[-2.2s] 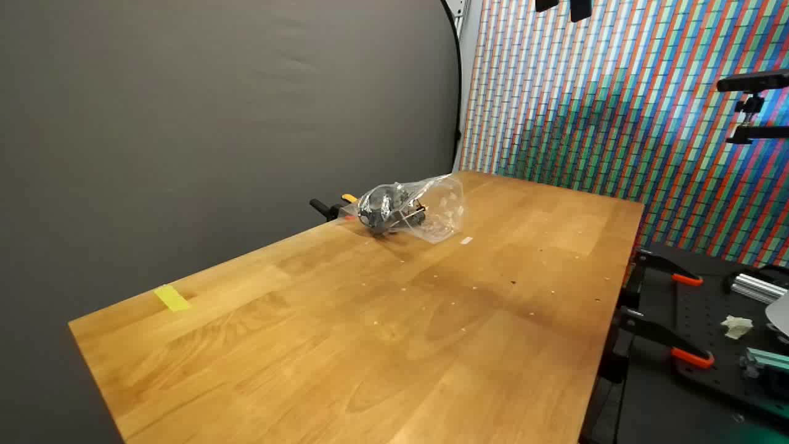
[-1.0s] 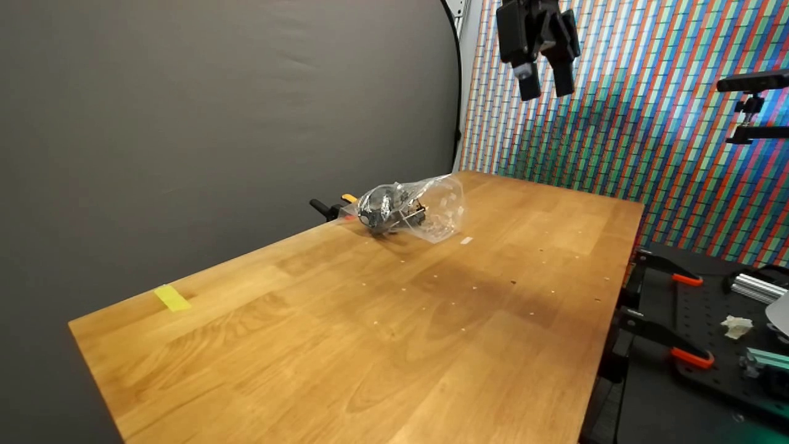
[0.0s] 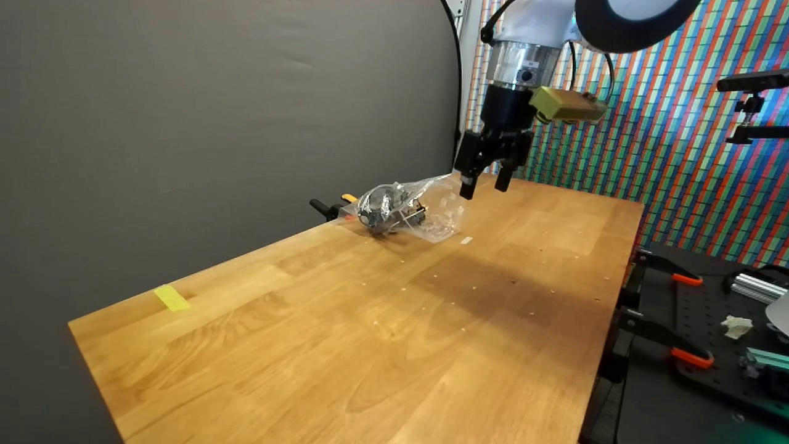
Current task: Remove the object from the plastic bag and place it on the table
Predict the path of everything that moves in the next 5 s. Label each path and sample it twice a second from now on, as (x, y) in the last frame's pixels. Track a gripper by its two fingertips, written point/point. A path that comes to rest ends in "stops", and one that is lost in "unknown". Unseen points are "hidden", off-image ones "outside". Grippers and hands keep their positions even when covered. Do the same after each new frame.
gripper: (498, 190)/(466, 197) (488, 206)/(456, 214) (469, 204)/(436, 208) (446, 210)/(412, 208) (434, 212)/(400, 205) (424, 223)/(394, 213) (418, 226)/(408, 223) (416, 224)/(413, 223) (417, 205)/(415, 204) (421, 212)/(419, 212) (424, 225)/(423, 225)

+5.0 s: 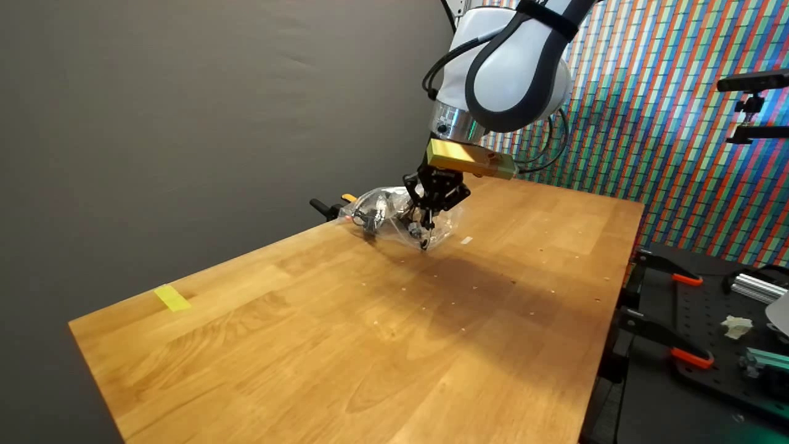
black cable with brackets and connector: (393, 218) (400, 203) (396, 166) (387, 137) (370, 136) (329, 153) (314, 159) (317, 195) (362, 215) (408, 234) (426, 238)
gripper: (424, 225)/(423, 225) (426, 158)/(425, 158) (406, 41)/(405, 40) outside outside outside outside (371, 89)/(370, 89) (463, 161)/(462, 161) (518, 209)/(517, 209) (537, 233)/(536, 233)

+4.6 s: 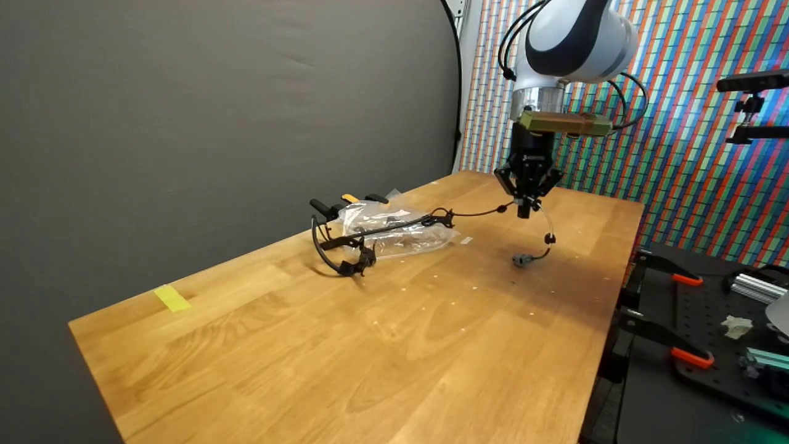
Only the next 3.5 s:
black cable with brackets and connector: (417, 238) (428, 238) (429, 245) (426, 252) stops
gripper: (523, 217)/(522, 217) (541, 234)/(538, 234) (549, 219)/(523, 219) (542, 173)/(502, 172) (542, 134)/(497, 133) (531, 109)/(483, 100) (528, 34)/(475, 17) outside

